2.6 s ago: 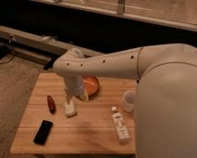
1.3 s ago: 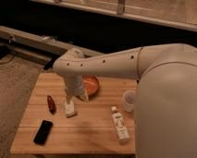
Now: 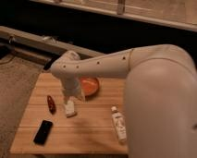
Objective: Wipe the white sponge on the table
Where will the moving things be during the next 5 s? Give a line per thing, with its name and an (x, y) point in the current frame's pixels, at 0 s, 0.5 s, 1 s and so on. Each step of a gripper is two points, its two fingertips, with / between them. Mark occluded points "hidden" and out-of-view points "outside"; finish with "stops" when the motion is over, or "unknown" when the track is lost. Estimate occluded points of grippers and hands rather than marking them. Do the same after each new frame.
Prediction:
white sponge: (70, 109) (70, 109) (70, 109) (70, 109) (70, 109) (70, 109) (70, 109) (70, 110) (71, 112) (70, 115) (67, 119)
robot's right gripper: (66, 105)/(85, 101) (57, 105)/(74, 100) (58, 107)/(75, 101) (59, 109)/(75, 103) (60, 111)/(75, 105) (60, 111)/(76, 105) (63, 111)/(74, 106) (64, 111)/(73, 107) (69, 112)/(75, 110) (71, 114)/(76, 112) (67, 120)/(71, 117)

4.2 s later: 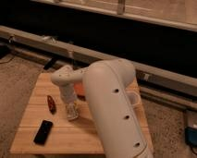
white sponge: (72, 112) (69, 116) (66, 120) (65, 122) (66, 122) stops
robot's right gripper: (70, 112)/(75, 110) (71, 115)/(76, 113) (64, 121)/(69, 118) (62, 122)/(67, 119) (66, 121)/(70, 119) stops

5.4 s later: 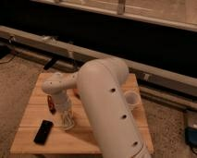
white sponge: (67, 122) (68, 122) (68, 121) (70, 121) (72, 121) (74, 120) (75, 116) (75, 114) (74, 112) (67, 109) (62, 111)
robot's right gripper: (67, 121)/(72, 118) (67, 121)/(72, 118) (67, 121)/(72, 118) (70, 120)/(75, 118) (71, 120)/(76, 118) (73, 119)/(78, 117) (73, 119)/(78, 116) (74, 112)/(79, 110) (74, 112)/(79, 110) (64, 108)/(69, 106) (60, 111)/(64, 108)

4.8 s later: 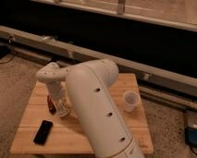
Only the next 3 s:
white sponge: (63, 109) (60, 115) (61, 119) (62, 122) (63, 123) (68, 123) (73, 124)
robot's right gripper: (61, 109)/(65, 106) (59, 114)/(63, 112) (59, 120)/(64, 116) (60, 121)/(65, 118) (62, 122)/(66, 119) (63, 122)/(68, 119) (76, 123)/(81, 121)

